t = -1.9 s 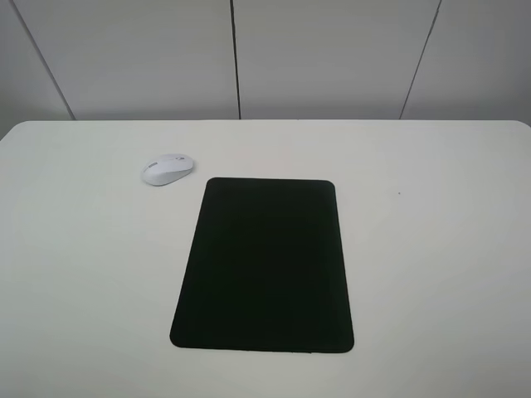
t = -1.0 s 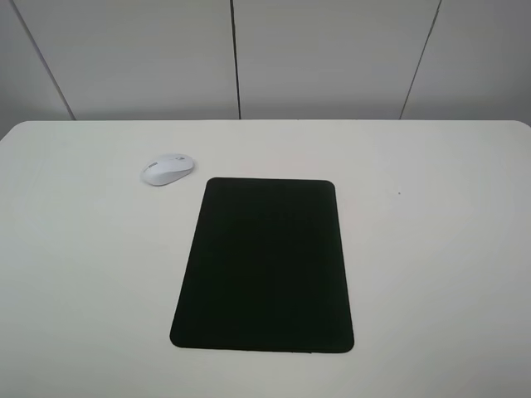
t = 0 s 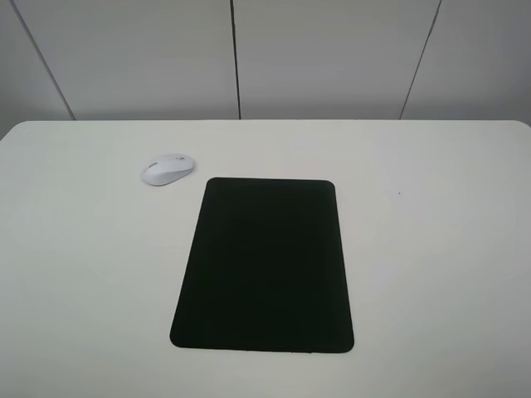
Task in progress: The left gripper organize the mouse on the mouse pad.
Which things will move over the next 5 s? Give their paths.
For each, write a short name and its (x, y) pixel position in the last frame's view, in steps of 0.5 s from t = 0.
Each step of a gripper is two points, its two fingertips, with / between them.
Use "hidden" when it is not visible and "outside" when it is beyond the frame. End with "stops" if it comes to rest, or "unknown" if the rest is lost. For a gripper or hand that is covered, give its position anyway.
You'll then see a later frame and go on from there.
left gripper: outside outside (57, 145)/(79, 164) (122, 150)/(139, 175) (146, 146)/(160, 172) (153, 150)/(168, 176) (155, 153)/(170, 179) (158, 156)/(172, 183) (160, 160)/(174, 185) (163, 163)/(174, 182) (163, 155)/(178, 173)

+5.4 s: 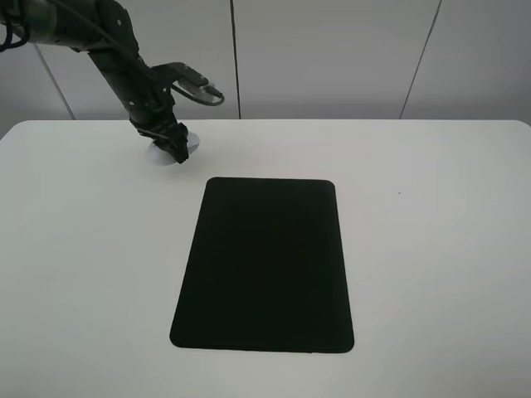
white computer mouse: (173, 148) (223, 167) (254, 188) (264, 218) (271, 240) (267, 240) (263, 242) (263, 242) (259, 242) stops
left gripper: (164, 145)/(184, 160) (204, 165)/(240, 176) (231, 190)/(275, 197) (241, 219)/(285, 224) (249, 240)/(292, 242) (245, 241)/(288, 243) (242, 243)/(284, 245) (241, 243)/(284, 245) (232, 243)/(287, 245) (224, 219)/(292, 222) (202, 141)/(278, 152)

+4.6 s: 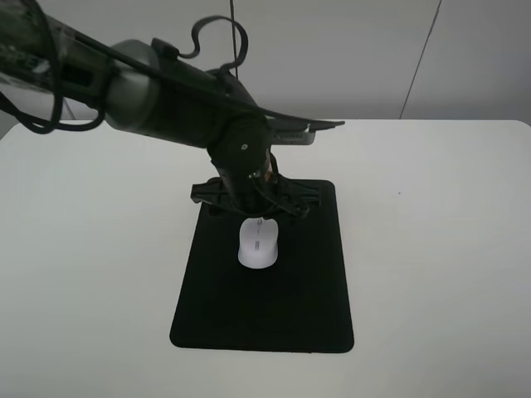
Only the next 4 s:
left gripper: (222, 213)/(293, 216) (194, 125)/(272, 138) (108, 75)/(202, 96) outside outside outside outside outside outside

